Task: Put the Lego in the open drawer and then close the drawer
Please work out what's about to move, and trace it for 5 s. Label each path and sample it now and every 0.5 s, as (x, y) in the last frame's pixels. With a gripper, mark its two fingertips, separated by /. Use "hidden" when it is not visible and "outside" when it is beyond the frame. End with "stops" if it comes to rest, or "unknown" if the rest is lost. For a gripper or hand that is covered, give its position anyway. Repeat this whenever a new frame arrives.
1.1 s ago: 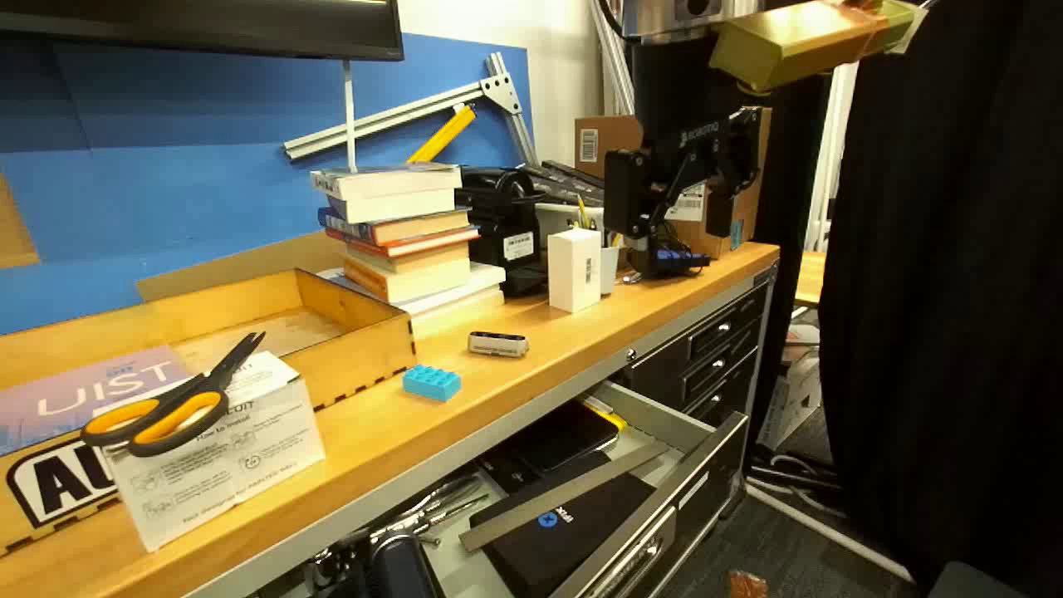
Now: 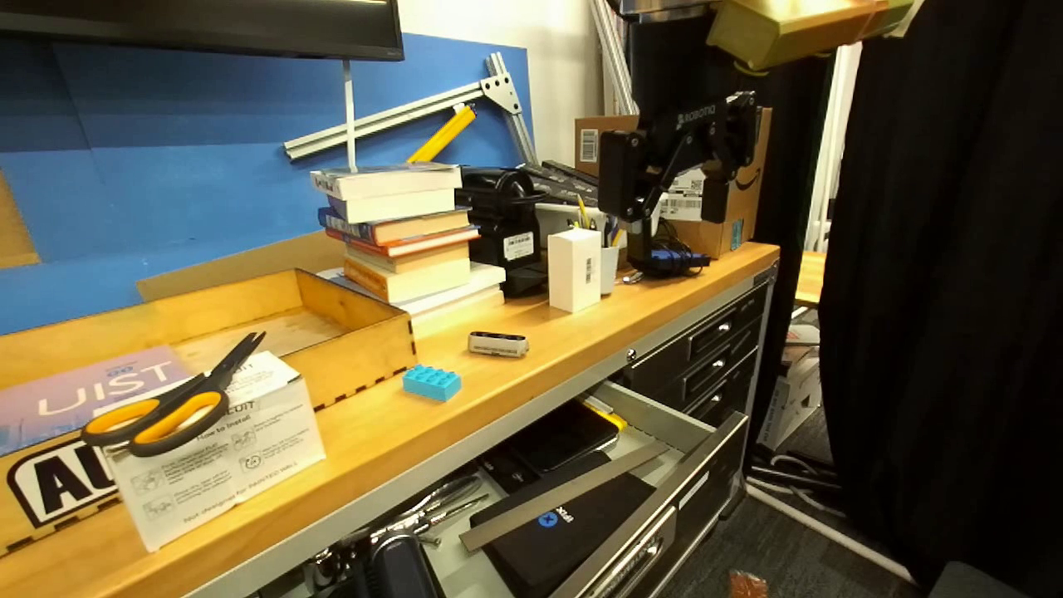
blue Lego brick: (432, 384) (432, 384) (432, 384) (432, 384) (432, 384) (438, 389) (457, 405) (476, 421) (497, 444) (519, 473) (534, 495)
gripper: (710, 219)/(643, 254) (627, 231)/(566, 256) (500, 300)/(440, 318) (465, 346)/(411, 373) (451, 359)/(401, 394) (450, 373)/(415, 401) (444, 382)/(425, 396) (482, 398)/(463, 414) (523, 450)/(501, 468) (543, 477)/(521, 494) (548, 495)/(525, 512)

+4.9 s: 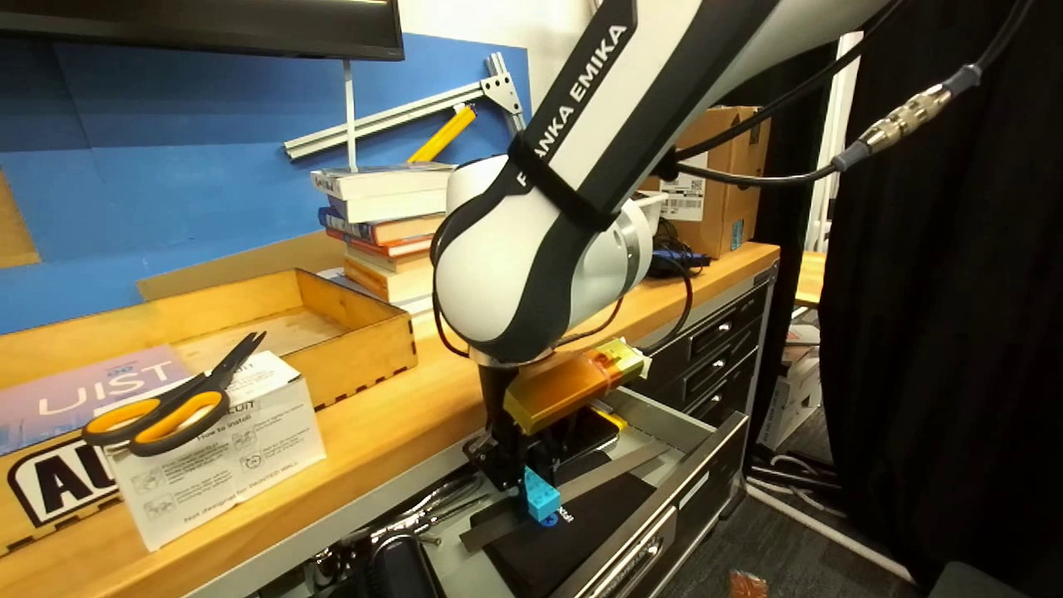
blue Lego brick: (533, 493) (535, 501) (536, 505) (536, 505) (536, 505) (524, 493) (499, 474) hidden hidden hidden hidden
black metal drawer with silver handle: (535, 510) (535, 510) (535, 510) (535, 510) (535, 510) (523, 507) (504, 501) (487, 498) (471, 493) stops
gripper: (546, 491)/(523, 507) (567, 489)/(519, 522) (650, 523)/(583, 570) (725, 534)/(661, 592) (737, 572)/outside (668, 548)/outside (628, 509)/(571, 563) (583, 476)/(536, 535) (549, 450)/(505, 505) (541, 440)/(497, 494) (540, 461)/(491, 516)

